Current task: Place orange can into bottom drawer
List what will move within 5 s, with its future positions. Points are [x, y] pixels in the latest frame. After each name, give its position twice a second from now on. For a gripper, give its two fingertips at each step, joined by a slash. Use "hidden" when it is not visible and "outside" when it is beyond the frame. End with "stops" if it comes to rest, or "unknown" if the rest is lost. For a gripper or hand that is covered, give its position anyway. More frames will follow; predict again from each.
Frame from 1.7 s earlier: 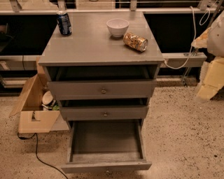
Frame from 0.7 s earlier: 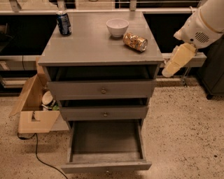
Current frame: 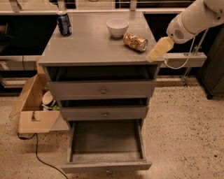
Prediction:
orange can: [135, 42] [135, 42] [135, 42] [135, 42] [135, 42] [135, 42] [134, 42] [132, 42] [130, 41] [128, 40] [126, 44]
robot gripper: [148, 60]/[152, 53] [147, 58]/[151, 51] [144, 53]/[148, 47] [138, 49]/[142, 43] [131, 48]/[136, 41] [126, 48]/[132, 40] [122, 49]/[130, 40] [121, 49]/[128, 40] [122, 48]/[128, 38] [123, 47]/[129, 36] [122, 52]/[128, 40]

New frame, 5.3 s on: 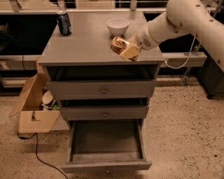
orange can: [125, 49] [121, 67] [116, 90] [115, 96] [113, 107] [112, 118] [110, 124] [112, 128] [119, 134] [123, 138] [122, 141]
robot gripper: [122, 57]/[127, 44] [118, 76]/[123, 62] [112, 99]/[117, 85] [111, 105]/[116, 91] [110, 114]/[115, 102] [109, 125]/[113, 114] [107, 131]/[111, 121] [109, 134]/[113, 124] [117, 140]/[121, 130] [121, 143]/[124, 134] [121, 146]/[124, 137]

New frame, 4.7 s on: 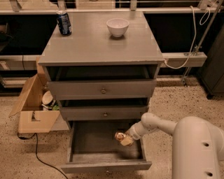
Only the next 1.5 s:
orange can: [124, 139] [122, 142] [120, 144] [118, 145]
robot gripper: [122, 144]/[125, 135] [120, 147]/[123, 139] [118, 149]/[122, 141] [116, 150]/[120, 142]

